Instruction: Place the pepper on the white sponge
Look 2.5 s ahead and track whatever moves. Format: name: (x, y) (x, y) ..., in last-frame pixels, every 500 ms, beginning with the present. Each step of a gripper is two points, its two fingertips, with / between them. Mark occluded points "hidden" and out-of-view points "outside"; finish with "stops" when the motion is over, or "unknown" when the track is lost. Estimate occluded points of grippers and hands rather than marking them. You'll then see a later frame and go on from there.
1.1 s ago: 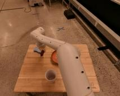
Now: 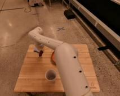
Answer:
dark red pepper: (41, 53) (41, 52) (41, 49) (41, 48) (41, 47) (43, 47)
robot's right gripper: (40, 52)/(39, 52) (40, 50)/(40, 50) (40, 48)/(39, 48) (39, 47)/(38, 47) (44, 47)/(37, 46) (45, 46)/(37, 45)

